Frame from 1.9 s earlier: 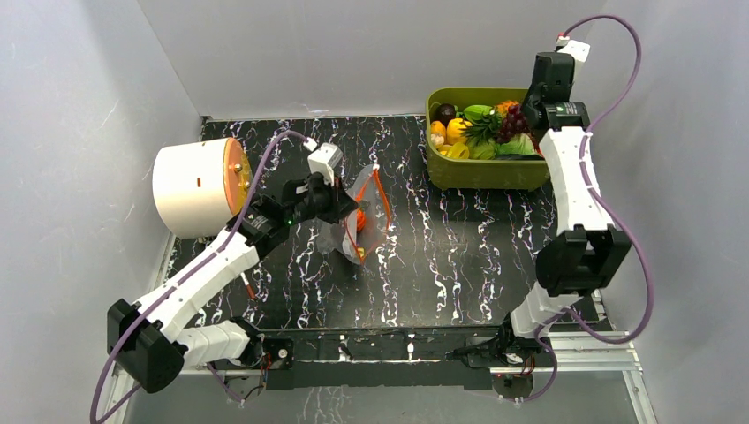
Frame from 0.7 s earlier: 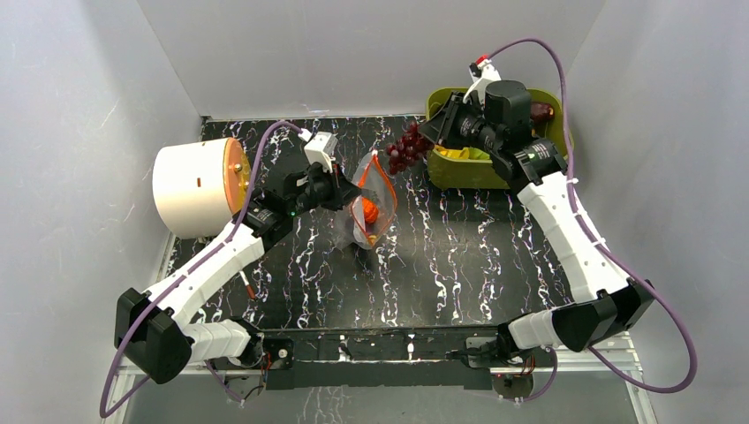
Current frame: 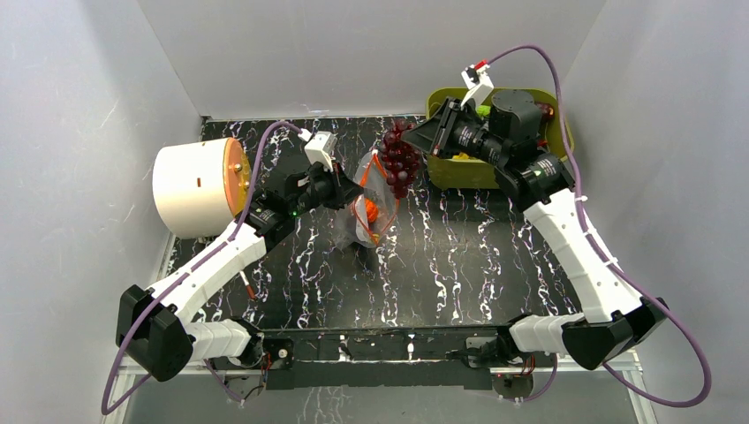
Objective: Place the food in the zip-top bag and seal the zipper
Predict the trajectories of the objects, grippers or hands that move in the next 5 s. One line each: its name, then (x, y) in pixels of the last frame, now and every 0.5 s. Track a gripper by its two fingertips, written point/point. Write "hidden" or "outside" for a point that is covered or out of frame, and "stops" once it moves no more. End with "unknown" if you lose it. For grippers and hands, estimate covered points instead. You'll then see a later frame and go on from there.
clear zip-top bag with orange zipper: (366, 204) (366, 205) (366, 206) (365, 210) (358, 214) (363, 217) (364, 222) (362, 227) (362, 236) stops
bunch of dark red grapes: (399, 158) (379, 181) (378, 193) (381, 206) (379, 208) (377, 213) (375, 226) (373, 235) (370, 243) stops
small orange-red pumpkin: (366, 211) (366, 211) (366, 212) (361, 213) (350, 215) (353, 220) hidden hidden (357, 225) stops
robot's left gripper: (362, 188)/(362, 188) (363, 190)/(363, 190) (363, 191)/(363, 191) (362, 191)/(362, 191) (362, 190)/(362, 190) (363, 197)/(363, 197) (358, 197)/(358, 197) (358, 209)/(358, 209) (357, 221)/(357, 221) stops
robot's right gripper: (401, 138)/(402, 138) (384, 164)/(384, 164) (382, 180)/(382, 181) (384, 196)/(384, 197) (385, 197)/(385, 197) (373, 198)/(376, 198) (376, 171)/(394, 169) (422, 135)/(440, 134) (437, 119)/(453, 119) (441, 103)/(464, 101) (436, 114)/(458, 111)

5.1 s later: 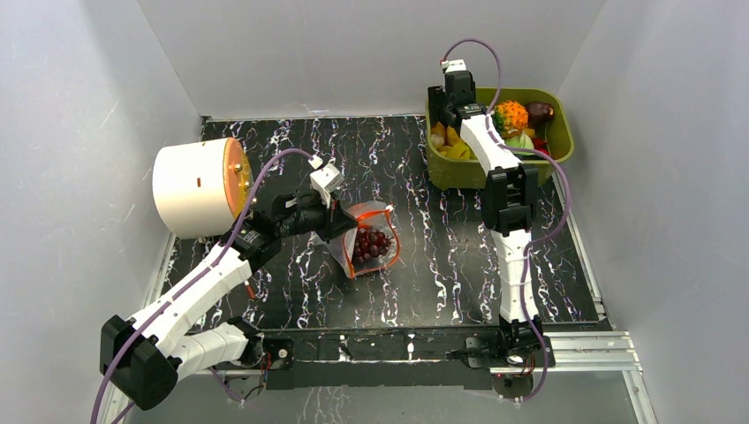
clear zip-top bag with orange zipper: (362, 238) (362, 238) (360, 238) (359, 238) (359, 237) (358, 234) (358, 228) (358, 225) stops
bunch of dark red grapes: (370, 245) (369, 245) (367, 244) (365, 244) (364, 243) (364, 240) (366, 236) (367, 233) stops
dark mangosteen with green cap: hidden hidden hidden hidden hidden hidden (407, 182) (398, 193) (385, 210) (372, 227) (367, 233)
robot's left gripper: (358, 222)/(358, 222) (356, 220)/(356, 220) (354, 219)/(354, 219) (351, 218)/(351, 218) (350, 216)/(350, 216) (346, 214)/(346, 214) (351, 201)/(351, 201) stops
robot's right gripper: (436, 113)/(458, 110) (439, 114)/(457, 111) (439, 114)/(456, 111) (440, 107)/(458, 105) (446, 105)/(466, 105) (438, 137)/(458, 138) (409, 177)/(426, 175) (379, 208)/(393, 203) (360, 216)/(376, 213) (367, 216)/(391, 212) (386, 220)/(398, 219)

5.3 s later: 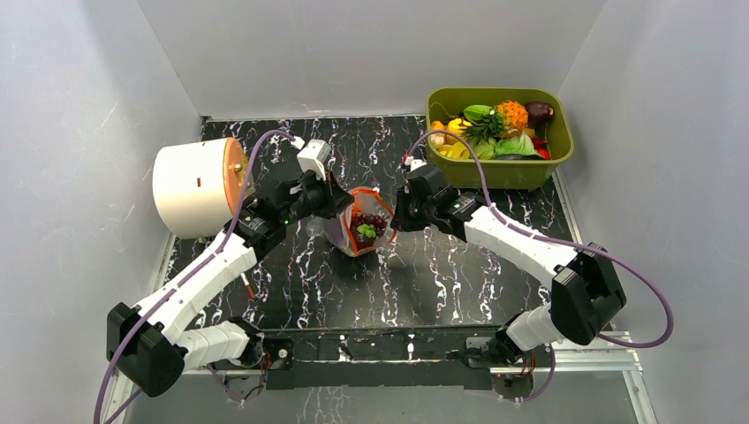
clear zip-top bag with orange zipper: (357, 221) (349, 216) (339, 211) (343, 219) (346, 227) (347, 230) stops
bunch of dark red grapes: (366, 227) (351, 227) (334, 227) (343, 227) (350, 227) (352, 230) stops
dark mangosteen with green cap: (365, 233) (356, 229) (345, 225) (351, 236) (356, 246) (357, 249) stops
robot's left gripper: (353, 197)/(353, 197) (340, 195)/(340, 195) (336, 190)/(336, 190) (343, 210)/(343, 210) (345, 213)/(345, 213) (349, 218)/(349, 218) (351, 219)/(351, 219) stops
robot's right gripper: (391, 227)/(391, 227) (369, 193)/(369, 193) (369, 197)/(369, 197) (373, 212)/(379, 211) (397, 169)/(416, 166) (461, 128)/(487, 138) (485, 108)/(503, 132) (502, 107)/(517, 127) (527, 93)/(547, 112) (532, 105)/(545, 129) (528, 95)/(538, 120)

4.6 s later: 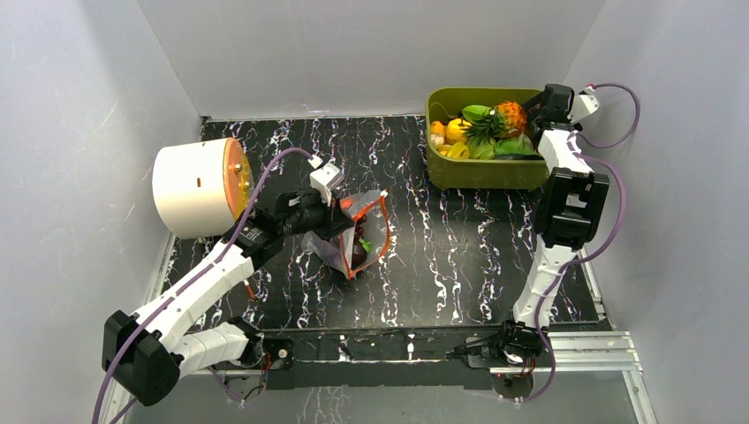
dark mangosteen with green cap: (358, 252) (359, 253) (360, 254) (360, 254) (360, 254) (357, 254) (356, 251) (360, 244) (362, 241) (365, 242) (372, 243)
dark red apple: (540, 112) hidden hidden hidden hidden (531, 104) (497, 118) (456, 151) (409, 187) (378, 214) (372, 221)
robot's left gripper: (354, 221)/(354, 221) (355, 222)/(355, 222) (355, 223)/(355, 223) (355, 223)/(355, 223) (355, 223)/(355, 223) (351, 221)/(351, 221) (350, 217)/(350, 217) (354, 204)/(354, 204) (357, 202)/(357, 202) stops
robot's right gripper: (532, 106)/(546, 129) (528, 95)/(538, 121) (529, 99)/(535, 115) (530, 99)/(537, 115) (536, 96)/(545, 112) (524, 99)/(536, 114) (497, 118)/(513, 130) (447, 153)/(463, 160) (390, 202)/(406, 204) (368, 221)/(384, 222) (357, 226)/(380, 227)

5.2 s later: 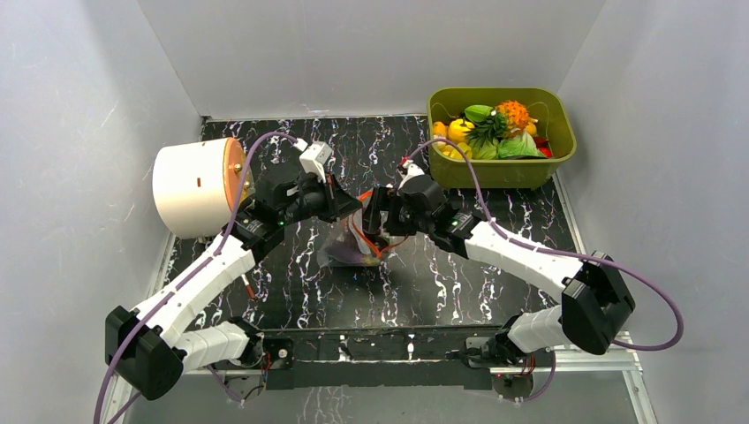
dark mangosteen with green cap: (374, 244) (369, 246) (364, 253) (364, 257) (364, 257) (364, 257) (364, 257) (364, 257) (363, 256) (361, 251) (364, 248)
dark red apple: (370, 223) (362, 223) (361, 228) (366, 232) (366, 232) (366, 232) (366, 232) (366, 232) (365, 231) (358, 228) (347, 232)
yellow bell pepper: (461, 130) (461, 130) (461, 130) hidden hidden hidden hidden hidden (459, 121) (454, 135) (434, 164)
robot's left gripper: (361, 203)/(361, 203) (356, 202)/(356, 202) (347, 206)/(347, 206) (349, 216)/(349, 216) (349, 217)/(349, 217) (349, 217)/(349, 217) (349, 217)/(349, 217) (349, 217)/(349, 217) (348, 216)/(348, 216) (348, 215)/(348, 215) (348, 205)/(348, 205)
robot's right gripper: (356, 225)/(381, 227) (362, 217)/(390, 214) (398, 173)/(413, 171) (447, 132)/(459, 132) (443, 117)/(459, 116) (448, 122)/(472, 122) (450, 129)/(471, 129) (449, 129)/(470, 128) (452, 114)/(473, 114) (453, 111)/(477, 113) (433, 141)/(457, 143)

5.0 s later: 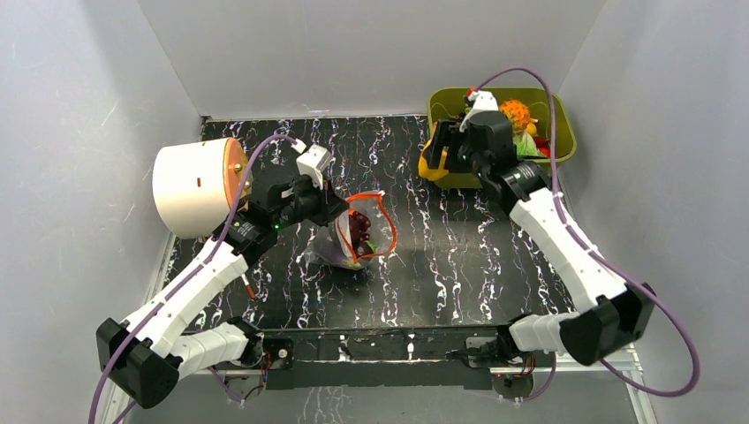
clear zip-top bag with orange zipper: (356, 231) (356, 228) (355, 229) (353, 230) (354, 231) (356, 231) (356, 228) (366, 218) (370, 215) (371, 218) (372, 221)
bunch of dark red grapes: (357, 230) (357, 225) (356, 225) (355, 226) (355, 226) (356, 224) (359, 220) (370, 209) (374, 206) (371, 210) (368, 214)
dark mangosteen with green cap: (364, 248) (365, 245) (365, 245) hidden hidden hidden hidden (383, 228) hidden hidden hidden
dark red apple: (348, 232) (345, 232) (344, 232) (342, 233) (342, 233) (342, 233) (345, 229) (358, 218) (364, 216) (364, 221) (364, 225)
yellow bell pepper: (435, 162) (410, 184) (383, 205) (379, 217) (380, 228) (384, 233) (379, 234) (369, 235) (370, 233) (380, 229) (391, 224)
robot's right gripper: (426, 154)/(449, 154) (398, 185)/(417, 182) (374, 208)/(392, 201) (362, 219)/(381, 210) (357, 221)/(385, 208) (385, 211)/(396, 207) (375, 213)/(382, 211) (383, 198)/(383, 198) (383, 189)/(383, 189) (385, 187)/(385, 187) (380, 183)/(394, 181)

